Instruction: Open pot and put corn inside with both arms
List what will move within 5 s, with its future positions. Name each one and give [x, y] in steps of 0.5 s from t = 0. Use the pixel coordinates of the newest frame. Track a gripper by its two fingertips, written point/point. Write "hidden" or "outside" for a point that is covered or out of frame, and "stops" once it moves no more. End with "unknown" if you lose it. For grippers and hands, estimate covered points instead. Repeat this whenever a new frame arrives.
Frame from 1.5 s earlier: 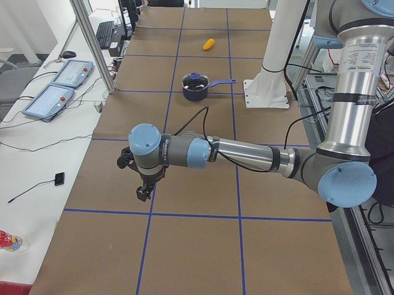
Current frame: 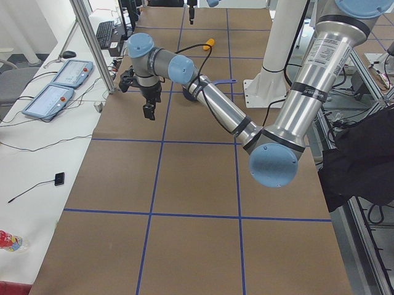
robot's left gripper: [153, 119]/[159, 103] [171, 94]/[173, 80] [180, 81]/[181, 69] [185, 74]/[184, 63] [187, 72]/[186, 62] [188, 77]/[187, 67] [190, 80]/[189, 70] [192, 81]/[191, 72] [194, 82]/[194, 72] stops
robot's right gripper: [193, 24]/[192, 21] [204, 37]/[201, 32] [211, 42]/[206, 36] [214, 44]/[207, 38] [213, 44]/[206, 39] [212, 45]/[207, 41] [212, 45]/[208, 42] [211, 44]/[209, 42] [210, 41]/[207, 39] [207, 40]/[205, 38] [204, 39]/[202, 38]

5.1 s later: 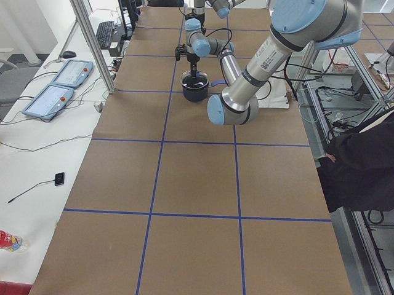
glass lid with blue knob: [195, 79] [186, 98] [178, 116] [179, 142] [180, 160] [182, 167] [183, 171] stops
yellow corn cob: hidden hidden [195, 50] [198, 56] [201, 62] [201, 66] [202, 69] [199, 71] [198, 75] [197, 80] [196, 85]
robot's left gripper: [194, 80]/[194, 74] [187, 91]/[189, 84] [175, 115]/[180, 108] [172, 145]/[177, 137] [178, 165]/[184, 156] [179, 172]/[185, 163] [179, 173]/[185, 164] [178, 171]/[186, 157] [175, 168]/[183, 153] [174, 165]/[182, 150] [173, 165]/[181, 149]
robot's right gripper: [202, 39]/[200, 38] [195, 41]/[193, 39] [195, 48]/[193, 46] [198, 56]/[197, 54] [202, 63]/[201, 61] [202, 68]/[200, 66] [201, 69]/[200, 67] [200, 72]/[199, 69] [197, 74]/[196, 72] [193, 78]/[193, 76] [191, 77]/[188, 71]

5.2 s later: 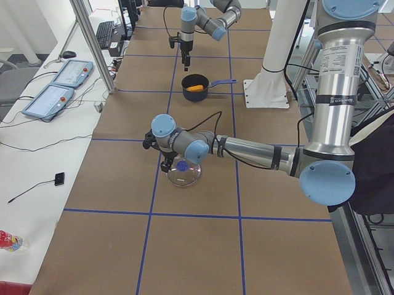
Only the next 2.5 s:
robot's left gripper: [169, 170]/[178, 153] [159, 183]/[170, 165] [153, 189]/[167, 171] [153, 193]/[166, 175] stops
robot's right gripper: [186, 69]/[184, 62] [179, 45]/[176, 39] [179, 15]/[177, 11] [184, 5]/[183, 1] [187, 4]/outside [188, 4]/outside

